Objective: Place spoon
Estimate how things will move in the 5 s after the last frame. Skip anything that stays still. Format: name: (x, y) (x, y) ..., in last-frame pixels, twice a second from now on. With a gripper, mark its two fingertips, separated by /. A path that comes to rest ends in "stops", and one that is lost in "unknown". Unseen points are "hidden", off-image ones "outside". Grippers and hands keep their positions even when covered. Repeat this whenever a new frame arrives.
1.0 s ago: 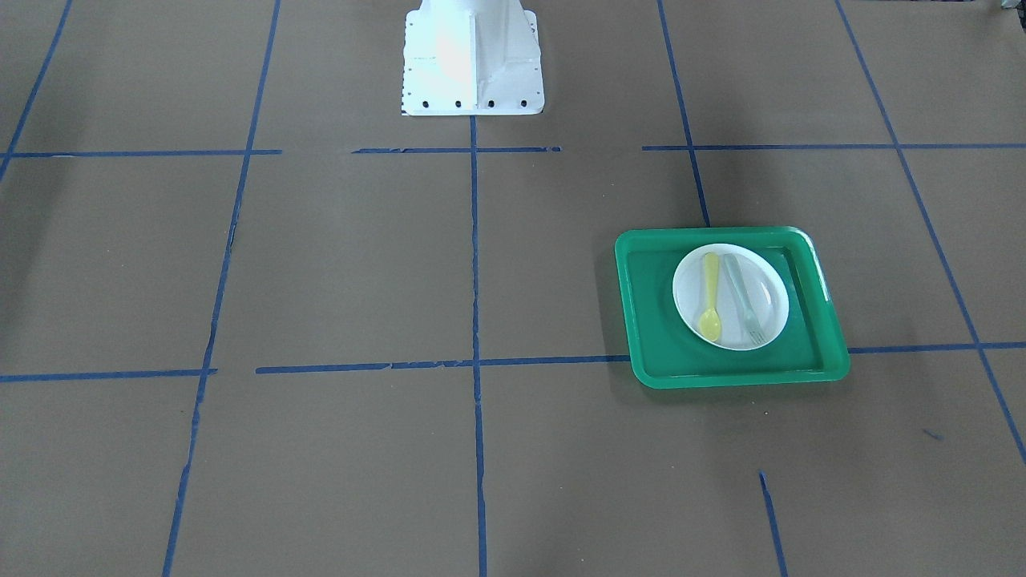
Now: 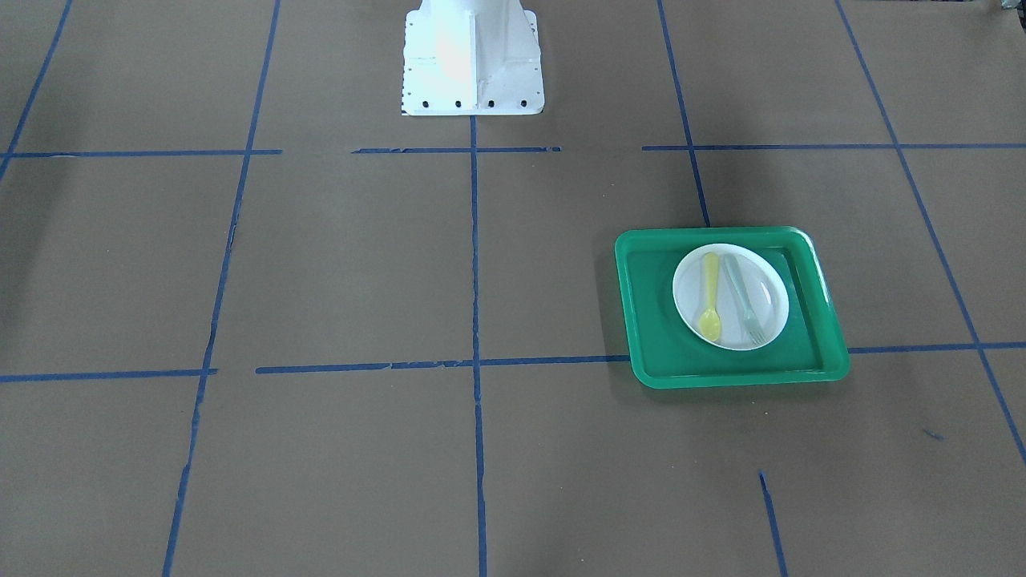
robot's left gripper: outside outside (1024, 251)/(962, 247) (891, 293)/(827, 290) (797, 293)/(737, 286) (760, 295)/(703, 286) (746, 301)/(691, 291) (729, 304)/(690, 296) (726, 306)/(696, 300) (719, 305)/(700, 301) (716, 302)/(705, 300)

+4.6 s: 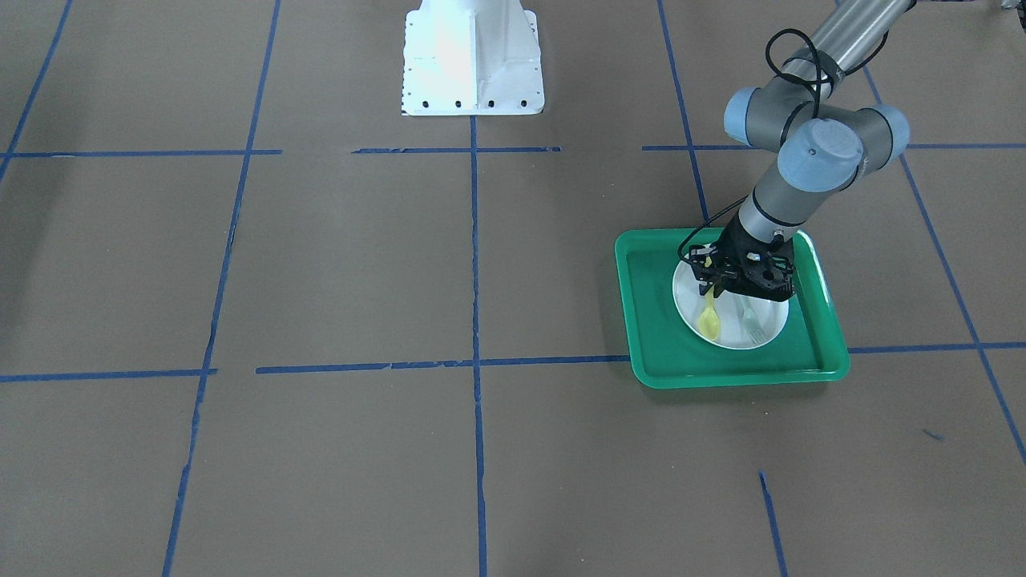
yellow plastic spoon: (710, 298) (706, 300) (702, 302) (686, 302) (661, 299) (652, 301) stops
robot's left gripper: (714, 304)/(705, 302) (718, 302)/(707, 300) (720, 303)/(710, 303) (677, 299)/(667, 300) (654, 295)/(644, 296) (654, 306)/(644, 307) (675, 308)/(632, 310) (711, 307)/(652, 308) (869, 302)/(802, 302) outside/(981, 259) outside

